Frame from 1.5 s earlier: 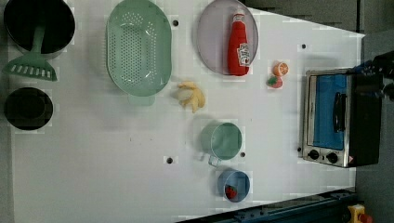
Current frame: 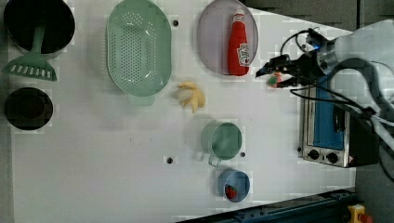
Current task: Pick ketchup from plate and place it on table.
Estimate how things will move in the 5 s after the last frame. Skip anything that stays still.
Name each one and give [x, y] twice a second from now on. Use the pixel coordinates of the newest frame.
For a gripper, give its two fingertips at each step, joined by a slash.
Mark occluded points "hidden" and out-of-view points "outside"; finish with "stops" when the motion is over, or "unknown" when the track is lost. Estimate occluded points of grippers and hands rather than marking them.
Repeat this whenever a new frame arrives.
red ketchup bottle: [238, 46] [238, 46] [239, 46] [240, 46] [244, 42] [258, 49] [313, 42] [303, 65] [287, 89] [272, 114] [258, 117]
black robot gripper: [256, 75]/[277, 86] [243, 62]/[262, 68] [233, 53]/[253, 57] [225, 50]/[246, 53] [231, 45]/[250, 48] [244, 52]/[264, 53] [295, 43]/[318, 47] [286, 65]/[309, 70] [272, 90]/[293, 94] [258, 115]/[278, 119] [264, 104]/[284, 111]

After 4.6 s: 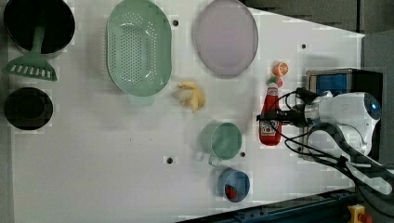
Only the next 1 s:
red ketchup bottle: [270, 117] [256, 117] [252, 117]
black robot gripper: [257, 118]/[276, 122] [265, 102]/[285, 109] [297, 70]/[315, 87]

